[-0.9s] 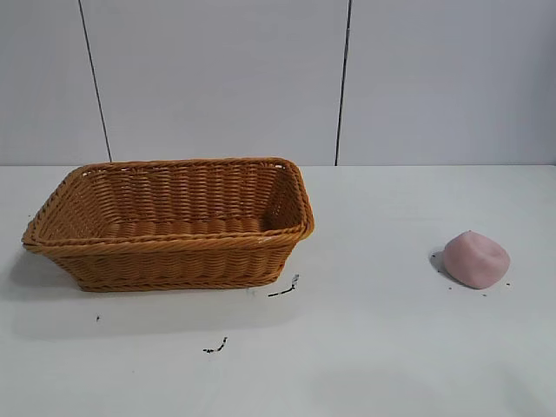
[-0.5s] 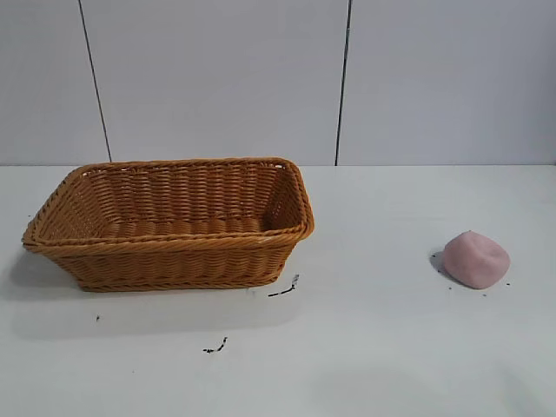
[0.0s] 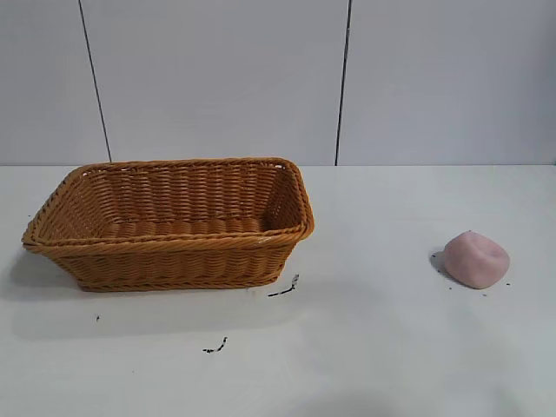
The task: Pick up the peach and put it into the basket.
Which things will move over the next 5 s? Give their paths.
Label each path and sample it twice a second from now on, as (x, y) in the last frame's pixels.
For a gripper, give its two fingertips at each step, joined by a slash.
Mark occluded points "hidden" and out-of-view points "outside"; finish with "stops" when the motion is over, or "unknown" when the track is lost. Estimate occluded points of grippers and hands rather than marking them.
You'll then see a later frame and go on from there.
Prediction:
pink peach: (476, 259) (476, 259) (476, 259) (476, 259) (476, 259) (477, 258) (491, 234) (456, 91) (300, 123) (215, 196) (202, 216)
black robot gripper: outside (546, 164)/(554, 165) (494, 210)/(554, 210) (455, 242)/(537, 242) (440, 258)/(519, 259) (441, 267)/(512, 268) (476, 242)/(500, 231) (440, 100)/(466, 89) (287, 133)/(310, 123) (205, 203)/(226, 192) (180, 184)/(240, 167)

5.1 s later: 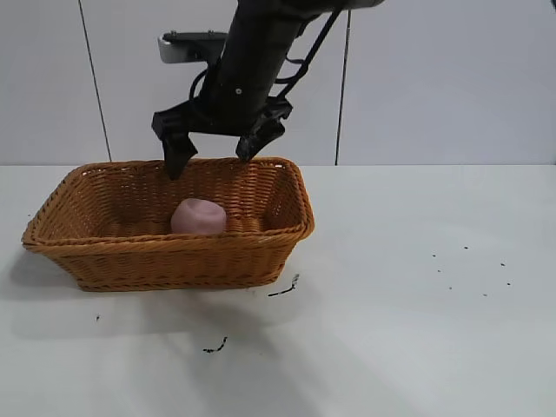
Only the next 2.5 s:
black robot gripper: (174, 179)/(243, 162) (251, 131)/(322, 124) (367, 122)/(439, 121) (448, 94)/(523, 97) (548, 127)/(554, 129) outside

